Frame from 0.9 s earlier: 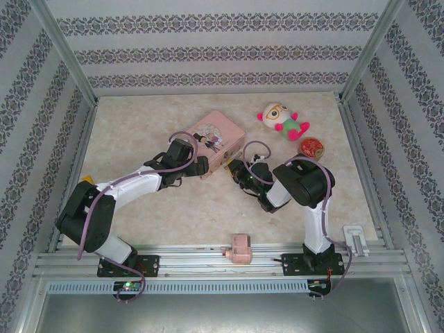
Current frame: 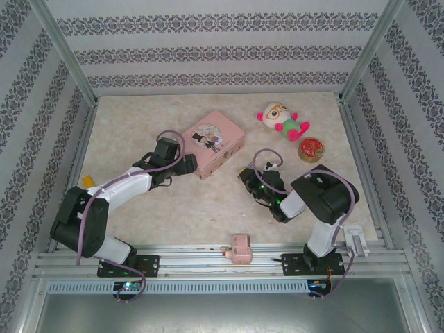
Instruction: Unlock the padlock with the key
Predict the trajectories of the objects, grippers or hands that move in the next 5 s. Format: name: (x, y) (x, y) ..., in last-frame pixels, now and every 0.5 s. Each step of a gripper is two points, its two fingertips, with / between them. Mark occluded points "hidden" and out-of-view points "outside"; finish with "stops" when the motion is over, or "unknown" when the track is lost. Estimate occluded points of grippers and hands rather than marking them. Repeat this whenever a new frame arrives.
brass padlock: (248, 167) (256, 164) hidden hidden hidden (268, 173) (267, 173) stops
robot's left gripper: (171, 166)/(192, 163) (153, 167)/(174, 162) (155, 161)/(177, 155) (154, 160)/(175, 153) (153, 162)/(175, 154) (153, 162)/(175, 154) (154, 163)/(175, 154) (162, 160)/(180, 149) (174, 164)/(189, 155) (183, 159)/(192, 154) (186, 156)/(195, 152)
robot's right gripper: (241, 172)/(242, 174) (254, 166)/(256, 168) (275, 173)/(280, 174) (281, 173)/(285, 172) (277, 179)/(280, 178) (264, 179)/(269, 178) (260, 176)/(273, 174) (246, 130)/(260, 129) (233, 126)/(245, 126) (236, 135)/(242, 135) (244, 153)/(250, 154)

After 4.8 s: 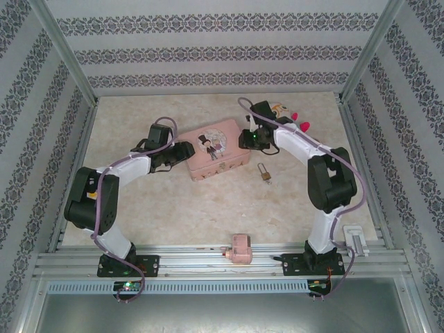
pink tin box: (214, 149) (216, 154) (215, 158) stops
robot's left gripper: (185, 156)/(194, 152) (187, 156)/(196, 152) (182, 162)/(192, 157) (175, 161)/(194, 153) (141, 154)/(164, 148) (117, 165)/(143, 159) (121, 162)/(145, 160) (133, 159)/(156, 160) (137, 153)/(159, 155) stops
robot's right gripper: (241, 145)/(248, 146) (245, 158)/(251, 159) (240, 161)/(247, 162) (242, 160)/(254, 162) (274, 158)/(298, 164) (295, 163)/(319, 173) (300, 158)/(325, 165) (298, 155)/(323, 159) (292, 158)/(317, 160) (291, 147)/(314, 149) (287, 149)/(310, 150)

